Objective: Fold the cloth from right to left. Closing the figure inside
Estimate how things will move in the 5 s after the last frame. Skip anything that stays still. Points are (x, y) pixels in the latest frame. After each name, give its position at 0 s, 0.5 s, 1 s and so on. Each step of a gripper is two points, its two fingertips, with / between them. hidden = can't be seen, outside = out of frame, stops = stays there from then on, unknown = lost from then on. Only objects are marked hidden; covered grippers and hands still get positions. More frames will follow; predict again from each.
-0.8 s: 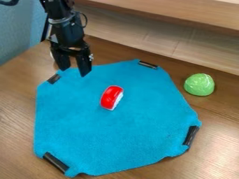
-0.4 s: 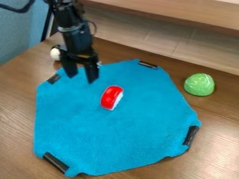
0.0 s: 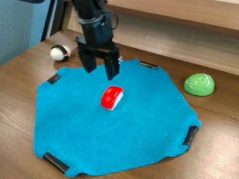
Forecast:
blue cloth: (111, 116) (111, 116) (111, 116) (111, 116) (111, 116) (111, 116) (112, 116) (112, 116) (112, 116) (105, 112) (96, 108)
black robot gripper: (90, 72)/(110, 80) (118, 85)/(141, 95) (142, 99)/(168, 112) (159, 114)/(188, 129) (169, 123)/(200, 139) (175, 127)/(206, 142) (177, 127)/(200, 140) (178, 128)/(193, 136) (181, 130)/(186, 134) (171, 115)/(176, 117) (150, 90)/(155, 93)

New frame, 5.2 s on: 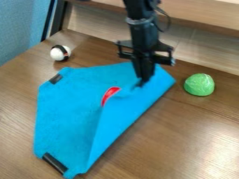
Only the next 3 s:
blue cloth: (93, 106) (91, 101) (88, 97) (85, 98) (82, 102) stops
black robot gripper: (140, 79)/(145, 82) (114, 66)/(118, 68) (92, 63)/(96, 65) (82, 70)/(86, 72) (80, 84)/(84, 86) (73, 83)/(87, 86) (69, 82)/(89, 86)

